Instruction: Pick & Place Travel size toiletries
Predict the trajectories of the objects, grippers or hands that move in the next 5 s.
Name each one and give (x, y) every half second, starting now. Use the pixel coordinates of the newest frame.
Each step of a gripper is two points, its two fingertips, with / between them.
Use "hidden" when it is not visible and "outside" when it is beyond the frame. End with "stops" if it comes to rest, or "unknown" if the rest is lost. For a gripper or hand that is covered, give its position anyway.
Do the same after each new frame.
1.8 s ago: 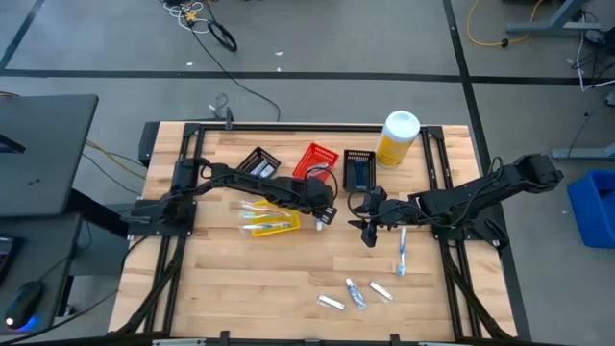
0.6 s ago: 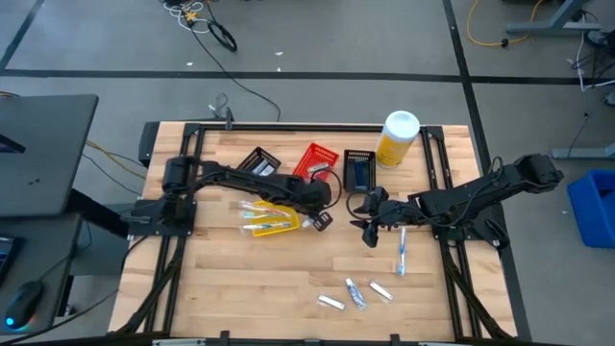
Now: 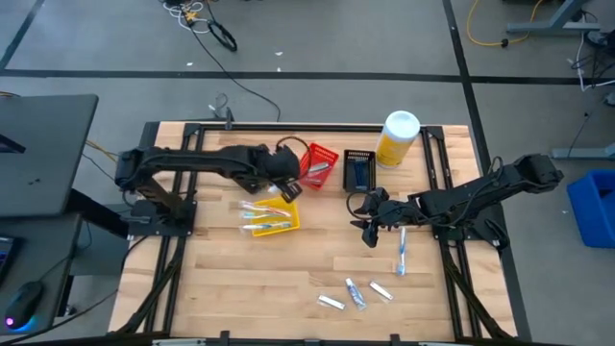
small toothpaste tube: (279, 183) (260, 174) (249, 173) (249, 174) (249, 173) (248, 172) hidden (248, 172) stops
robot's left gripper: (288, 173)/(288, 174) (268, 159)/(268, 159) (257, 162)/(257, 162) (256, 165)/(256, 165) (251, 165)/(252, 166) (255, 159)/(260, 162) (280, 164)/(282, 167) (289, 185)/(291, 189) (289, 200)/(290, 203) (286, 210)/(288, 214) (286, 213)/(287, 217)
robot's right gripper: (350, 222)/(354, 213) (351, 227)/(354, 218) (352, 231)/(355, 222) (351, 230)/(354, 221) (351, 229)/(353, 220) (351, 231)/(354, 221) (347, 241)/(349, 230) (335, 277)/(336, 264) (333, 304)/(334, 291) (338, 307)/(338, 294) (337, 300)/(337, 295)

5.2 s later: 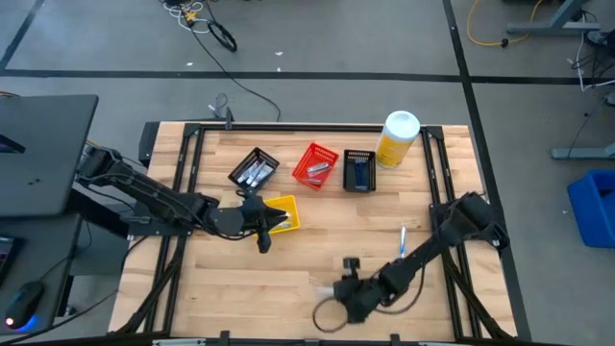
wrapped silver nail clipper: (329, 292) (318, 215) (316, 163) stops
wrapped blue and white toothbrush: (402, 251) (402, 251) (402, 251) (402, 251) (402, 251) (402, 251) (402, 251) (401, 251) (401, 251) (401, 251) (371, 246)
robot's right gripper: (335, 293)/(335, 288) (324, 221)/(325, 216) (321, 168)/(323, 164) (320, 166)/(322, 163) (321, 166)/(324, 158) (329, 186)/(332, 177) (354, 235)/(357, 220) (383, 247)/(393, 238) (402, 258)/(415, 252) (399, 254)/(408, 251) (380, 249)/(381, 248)

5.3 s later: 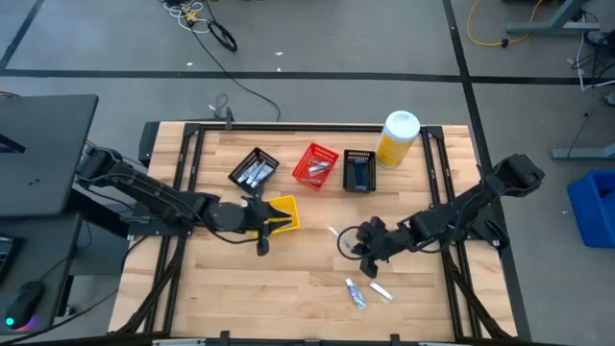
wrapped blue and white toothbrush: (348, 243) (332, 236) (317, 229) (307, 225) (306, 224) (272, 210) (263, 207) stops
robot's left gripper: (290, 215)/(291, 220) (297, 212)/(298, 223) (300, 217)/(300, 229) (300, 220)/(300, 225) (298, 221)/(298, 223) (270, 209)/(271, 211) (261, 205)/(262, 206) (260, 206)/(262, 209) (261, 198)/(264, 208) (270, 201)/(272, 211) (275, 206)/(278, 216)
robot's right gripper: (352, 250)/(352, 249) (331, 237)/(331, 236) (317, 228)/(316, 227) (315, 227)/(315, 226) (315, 229)/(315, 223) (322, 226)/(323, 213) (322, 228)/(323, 211) (321, 227)/(323, 213) (322, 238)/(322, 224) (338, 257)/(338, 243) (352, 289)/(355, 277)

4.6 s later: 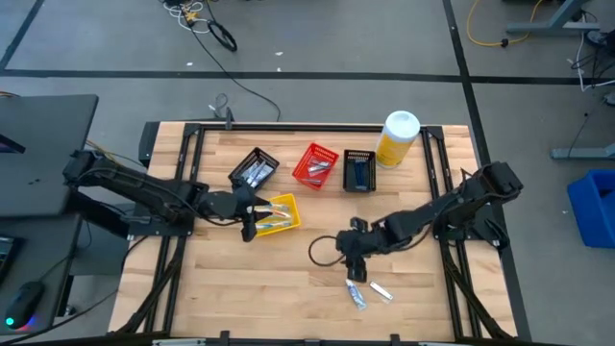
small toothpaste tube: (356, 294) (356, 294) (356, 294) (357, 294) (358, 293) (354, 288) (354, 289) (352, 286) (346, 278) (335, 264) (325, 249)
robot's left gripper: (270, 203)/(272, 213) (275, 210)/(277, 220) (278, 218)/(280, 227) (278, 218)/(280, 228) (278, 218)/(280, 228) (278, 218)/(280, 228) (278, 218)/(280, 227) (278, 218)/(280, 227) (280, 218)/(281, 227) (293, 228)/(294, 238) (300, 232)/(300, 242)
robot's right gripper: (341, 262)/(342, 249) (356, 296)/(359, 283) (363, 311)/(366, 299) (362, 309)/(365, 301) (361, 302)/(362, 301) (363, 300)/(363, 298) (359, 292)/(354, 279) (359, 290)/(355, 279) (355, 283)/(352, 277) (327, 244)/(327, 238) (319, 242)/(319, 236)

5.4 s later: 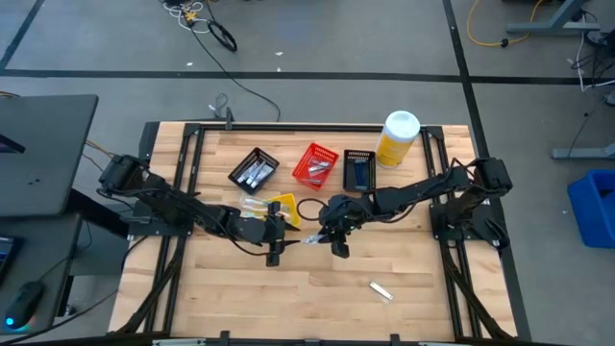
small toothpaste tube: (316, 237) (315, 236) (315, 234) (313, 233) (300, 219) (279, 197) (258, 175) (258, 173) (258, 170) hidden hidden
robot's left gripper: (300, 232)/(299, 243) (298, 233)/(298, 243) (302, 231)/(302, 241) (302, 235)/(302, 237) (302, 231)/(302, 232) (272, 183)/(272, 184) (255, 172)/(256, 173) (255, 170)/(257, 171) (250, 174)/(256, 179) (254, 168)/(261, 174) (262, 162)/(269, 168)
robot's right gripper: (319, 240)/(318, 235) (317, 239)/(317, 233) (315, 238)/(315, 233) (315, 236)/(315, 230) (319, 232)/(320, 220) (329, 233)/(332, 218) (329, 231)/(332, 219) (331, 231)/(334, 220) (337, 241)/(339, 231) (371, 264)/(375, 254) (384, 294)/(389, 284)

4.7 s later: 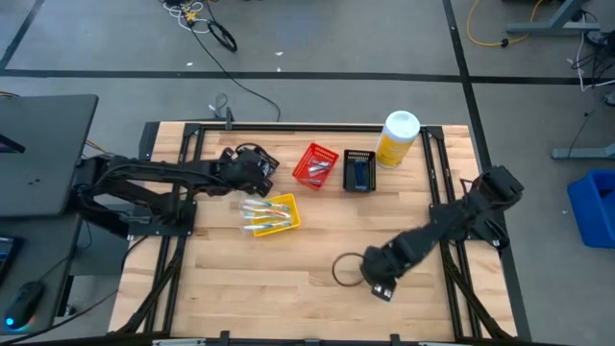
wrapped silver nail clipper: (381, 291) hidden hidden hidden hidden hidden hidden (312, 169) stops
robot's left gripper: (257, 162)/(264, 168) (263, 163)/(270, 169) (264, 163)/(272, 168) (265, 163)/(272, 169) (265, 169)/(271, 176) (266, 176)/(271, 184) (266, 176)/(271, 185) (266, 175)/(271, 184) (265, 175)/(270, 185) (258, 169)/(264, 179) (231, 169)/(234, 180)
robot's right gripper: (383, 282)/(387, 272) (377, 290)/(382, 280) (375, 291)/(378, 280) (376, 287)/(377, 283) (354, 268)/(355, 265) (317, 217)/(317, 214) (314, 164)/(316, 162) (314, 158)/(316, 155) (312, 159)/(317, 152) (328, 166)/(332, 157) (356, 183)/(357, 172)

